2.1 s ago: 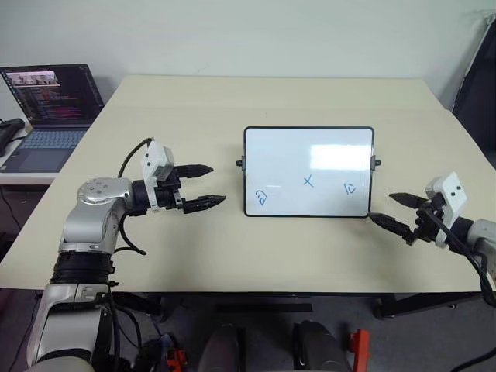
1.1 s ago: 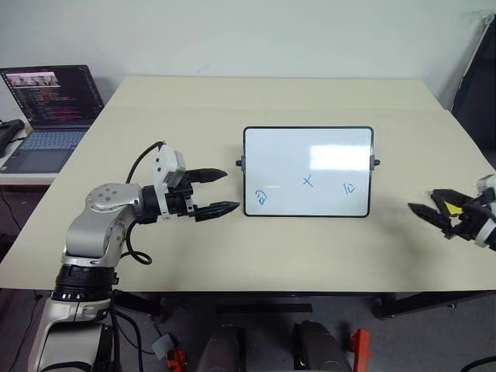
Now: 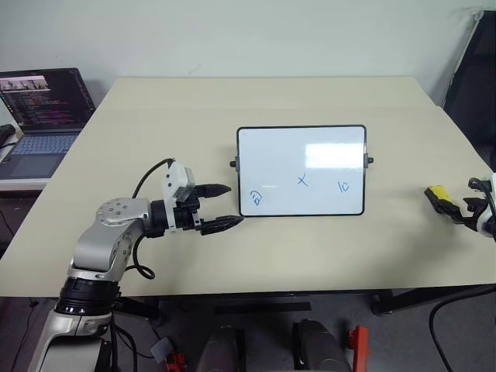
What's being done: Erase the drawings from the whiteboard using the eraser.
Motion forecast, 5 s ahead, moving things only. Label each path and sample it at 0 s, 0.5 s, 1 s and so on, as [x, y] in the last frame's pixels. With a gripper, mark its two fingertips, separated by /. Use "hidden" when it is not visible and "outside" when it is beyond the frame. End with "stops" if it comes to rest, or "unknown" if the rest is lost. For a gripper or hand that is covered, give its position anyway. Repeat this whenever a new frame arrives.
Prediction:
yellow and black eraser: [440, 199] [439, 197] [407, 167] [289, 157] [264, 181] [265, 185] [266, 189] [290, 190] [386, 183] [412, 196] [393, 183]
left gripper: [231, 189]/[244, 218] [231, 189]/[244, 219] [223, 186]/[237, 215] [214, 196]/[230, 223] [212, 202]/[229, 229] [213, 201]/[229, 227] [213, 198]/[230, 225] [215, 191]/[231, 218] [215, 174]/[231, 203] [215, 167]/[231, 198] [218, 168]/[233, 198]
right gripper: [468, 186]/[436, 202] [449, 197]/[436, 200] [419, 169]/[406, 174] [301, 157]/[289, 166] [274, 177]/[265, 187] [274, 181]/[267, 191] [275, 184]/[269, 195] [301, 185]/[292, 197] [400, 180]/[389, 193] [425, 191]/[414, 204] [406, 180]/[395, 193]

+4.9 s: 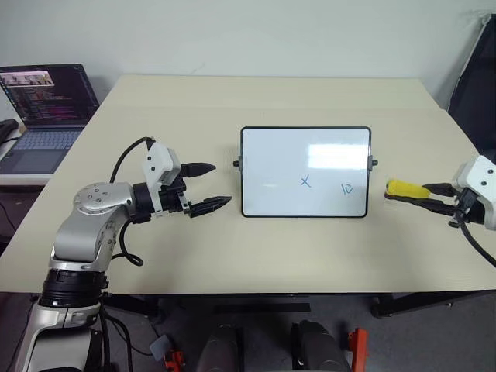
yellow and black eraser: [408, 191] [335, 153] [308, 170] [295, 205] [421, 198] [436, 201] [431, 195] [394, 194] [357, 193] [343, 207] [380, 201]
left gripper: [216, 167]/[232, 198] [223, 170]/[238, 202] [226, 175]/[239, 206] [226, 175]/[239, 207] [221, 168]/[235, 199] [218, 166]/[232, 198] [219, 164]/[233, 197] [222, 165]/[235, 198] [224, 166]/[236, 199] [230, 168]/[242, 201] [242, 172]/[253, 206]
right gripper: [421, 187]/[410, 200] [346, 153]/[336, 163] [319, 170]/[308, 179] [305, 202]/[296, 213] [436, 193]/[425, 208] [450, 196]/[440, 210] [445, 191]/[434, 205] [407, 192]/[397, 204] [369, 193]/[359, 203] [354, 206]/[344, 215] [391, 201]/[380, 209]

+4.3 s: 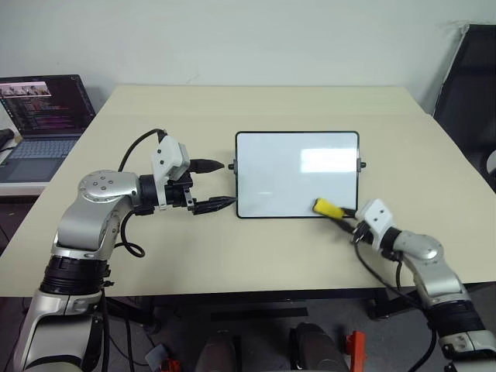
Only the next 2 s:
yellow and black eraser: [329, 209] [365, 203] [402, 198] [429, 197] [427, 195]
left gripper: [225, 166]/[237, 199] [237, 171]/[249, 204] [249, 175]/[260, 209] [258, 179]/[269, 212] [197, 133]/[224, 153]
right gripper: [339, 208]/[330, 217] [376, 203]/[366, 211] [413, 199]/[401, 205] [447, 191]/[419, 195] [432, 171]/[397, 173]

